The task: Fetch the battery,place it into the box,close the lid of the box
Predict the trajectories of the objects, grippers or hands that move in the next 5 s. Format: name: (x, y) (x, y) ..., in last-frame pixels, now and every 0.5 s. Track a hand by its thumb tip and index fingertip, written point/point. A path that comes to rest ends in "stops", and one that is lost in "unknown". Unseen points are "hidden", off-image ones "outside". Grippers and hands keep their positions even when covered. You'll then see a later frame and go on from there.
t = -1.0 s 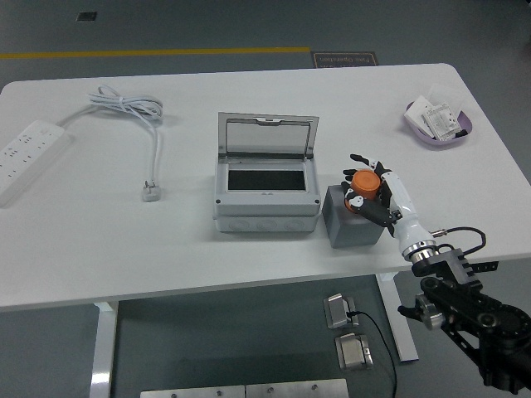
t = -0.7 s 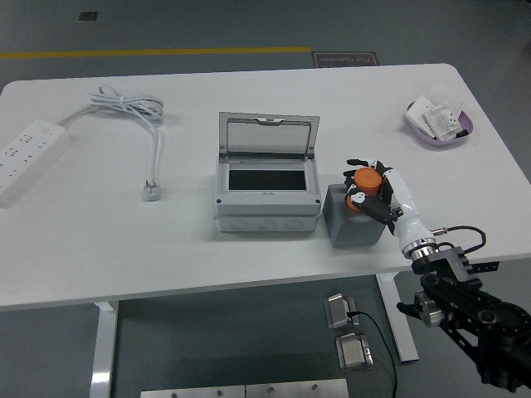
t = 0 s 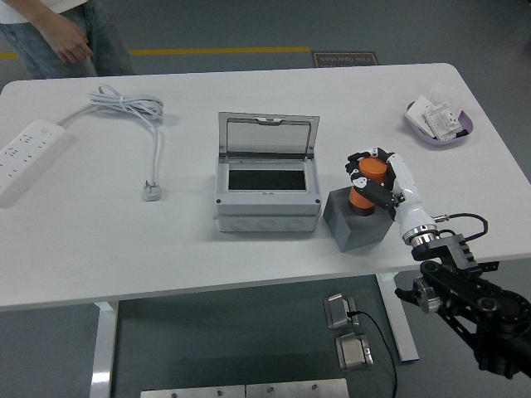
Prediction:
orange cylindrical battery: (368, 183) (324, 158) (285, 160) (280, 168) (280, 174) (276, 173) (272, 178) (270, 185) stops
white and black robot hand: (353, 171)/(348, 158) (304, 157)/(296, 143) (264, 166)/(256, 151) (254, 173)/(246, 163) (255, 181)/(247, 167) (248, 182)/(236, 158) (230, 190)/(227, 154) (207, 190)/(208, 148) (217, 147)/(220, 102) (246, 113)/(254, 72) (260, 123)/(270, 84)
human hand on the left: (88, 43)/(91, 55) (157, 37)/(160, 51) (235, 66)/(238, 80) (258, 114)/(259, 133) (257, 119)/(260, 139) (257, 112)/(260, 133) (253, 86)/(255, 107) (154, 28)/(147, 40) (106, 8)/(100, 18) outside outside
human hand on the right: outside (264, 6)/(269, 12) (260, 61)/(261, 69) (275, 114)/(278, 133) (275, 119)/(279, 141) (275, 117)/(279, 141) (279, 119)/(280, 143) (266, 114)/(277, 140) (255, 110)/(262, 140) (255, 116)/(263, 151) (254, 117)/(263, 150)

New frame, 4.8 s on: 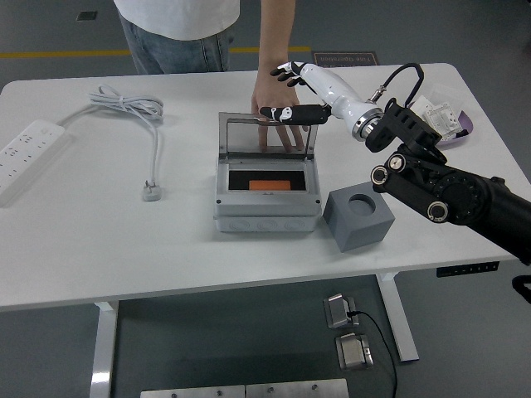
transparent hinged box lid: (268, 136) (268, 136) (267, 146) (266, 155) (266, 169) stops
white and black robot hand: (260, 111)/(270, 74) (260, 140)/(268, 100) (252, 167)/(257, 121) (248, 188)/(252, 140) (251, 200)/(256, 155) (263, 190)/(268, 142) (311, 149)/(322, 102) (390, 106)/(397, 70) (432, 87)/(427, 64) (455, 78)/(436, 68) (443, 86)/(416, 82)
human hand on the right: (255, 117)/(263, 151) (253, 118)/(263, 150) (252, 118)/(262, 145) (251, 118)/(262, 142) (253, 121)/(262, 148) (246, 106)/(267, 116) outside outside outside outside outside

